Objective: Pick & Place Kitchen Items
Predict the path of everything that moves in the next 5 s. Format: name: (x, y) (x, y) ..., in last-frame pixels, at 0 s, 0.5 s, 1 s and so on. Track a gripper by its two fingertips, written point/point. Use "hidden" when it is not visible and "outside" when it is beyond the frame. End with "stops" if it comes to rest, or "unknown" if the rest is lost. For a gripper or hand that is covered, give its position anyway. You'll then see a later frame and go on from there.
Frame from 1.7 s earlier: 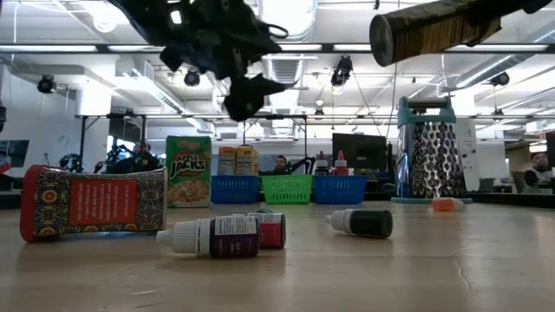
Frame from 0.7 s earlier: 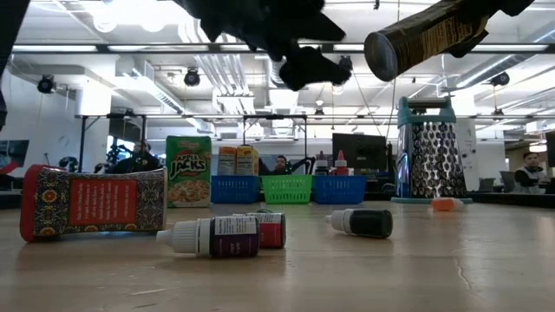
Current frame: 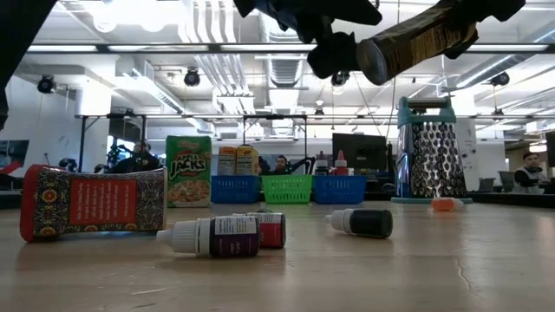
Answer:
brown canister with yellow lid: (418, 40) (407, 35) (397, 30) (387, 30) (379, 51) (371, 71) (364, 71) (361, 42) (356, 19) (351, 0) (354, 3)
robot's left gripper: (375, 68)/(374, 22) (372, 70)/(372, 18) (365, 74)/(363, 28) (365, 70)/(364, 36) (363, 71)/(360, 40) (346, 94)/(347, 74) (341, 102)/(343, 84) (353, 83)/(355, 59) (340, 36)/(337, 7) (339, 21)/outside (339, 25)/outside
robot's right gripper: (446, 30)/(424, 55) (414, 21)/(396, 43) (412, 20)/(394, 41) (416, 18)/(397, 40) (420, 13)/(398, 40) (444, 25)/(414, 60) (466, 48)/(440, 74) (463, 89)/(448, 104) (416, 11)/(398, 38) (391, 14)/(382, 42) outside/(372, 29)

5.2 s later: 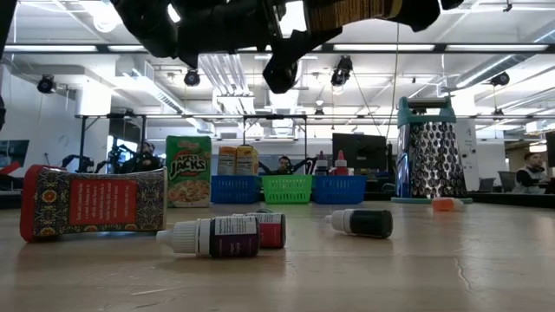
brown canister with yellow lid: (354, 4) (354, 3) (354, 0) (356, 0) (359, 4) (363, 28) (339, 64) (313, 96) (293, 136) (297, 163) (296, 174)
robot's left gripper: (339, 29)/outside (339, 29)/outside (339, 22)/outside (339, 17)/outside (330, 34)/outside (281, 61)/(282, 27) (234, 69)/(239, 42) (228, 55)/(230, 28) (225, 47)/(226, 20) (224, 50)/(226, 24) (224, 51)/(227, 27)
robot's right gripper: outside/(365, 13) outside/(347, 12) outside/(354, 4) outside outside/(362, 1) (373, 26)/(368, 34) (343, 70)/(344, 77) (309, 98)/(311, 101) (294, 131)/(296, 132) (298, 158)/(300, 159) (297, 166)/(299, 167)

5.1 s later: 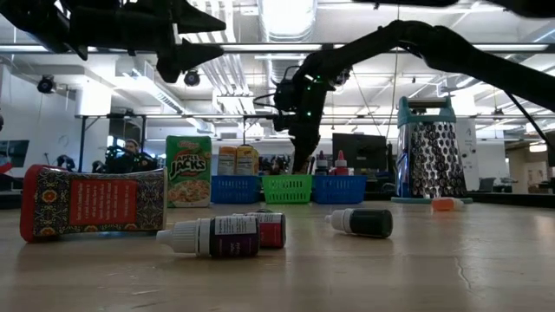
robot's left gripper: (224, 52)/(227, 27) (223, 56)/(227, 32) (223, 56)/(227, 32) (223, 66)/(226, 42) (201, 30)/outside (95, 16)/outside outside outside outside outside outside
robot's right gripper: (297, 170)/(298, 170) (296, 172)/(298, 172) (299, 140)/(301, 141) (306, 93)/(305, 95) (327, 59)/(327, 59) (344, 67)/(344, 67) (366, 85)/(366, 85) (363, 80)/(363, 80) (364, 91)/(364, 91) (356, 89)/(356, 89) (357, 89)/(357, 89)

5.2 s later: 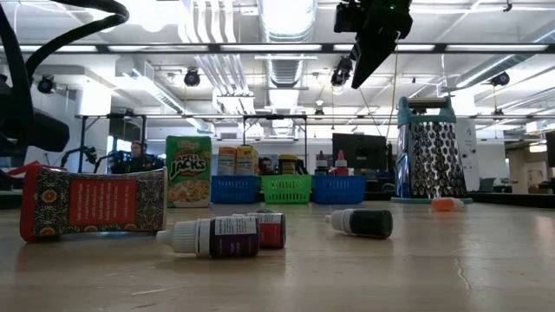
robot's left gripper: outside outside outside (103, 68)/(70, 55) outside outside outside outside outside outside outside
robot's right gripper: (354, 88)/(354, 88) (354, 88)/(354, 88) (354, 88)/(354, 88) (352, 87)/(352, 87) (345, 71)/(345, 71) (351, 30)/(351, 30) outside outside outside outside outside

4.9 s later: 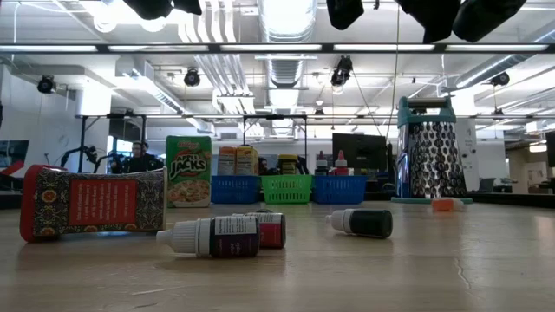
green spice jar: hidden hidden hidden hidden hidden hidden hidden (311, 55) (307, 98) (297, 115) (289, 134)
robot's left gripper: outside outside outside outside outside outside outside outside outside (223, 4)/outside (223, 12)/outside
robot's right gripper: outside outside outside outside outside outside outside (322, 64)/(319, 76) (316, 85)/(315, 91) (302, 108)/(301, 110) (292, 129)/(292, 130)

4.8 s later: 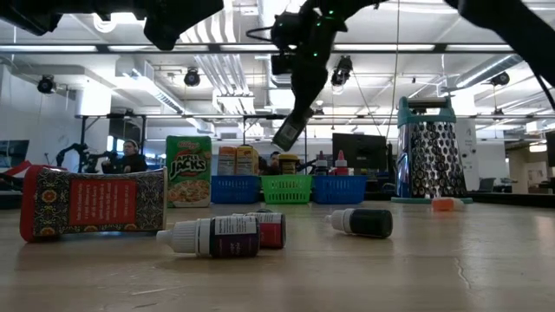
green spice jar: (291, 129) (285, 142) (287, 149) (288, 156) (291, 165) (298, 174) stops
robot's right gripper: (296, 121)/(295, 122) (290, 132)/(290, 133) (291, 136)/(291, 136) (288, 144)/(288, 144) (294, 162)/(294, 161) (302, 169)/(302, 168) (305, 170)/(305, 169) (305, 169)/(304, 169) (306, 170)/(304, 168) (296, 159)/(295, 158) (311, 141)/(311, 141)

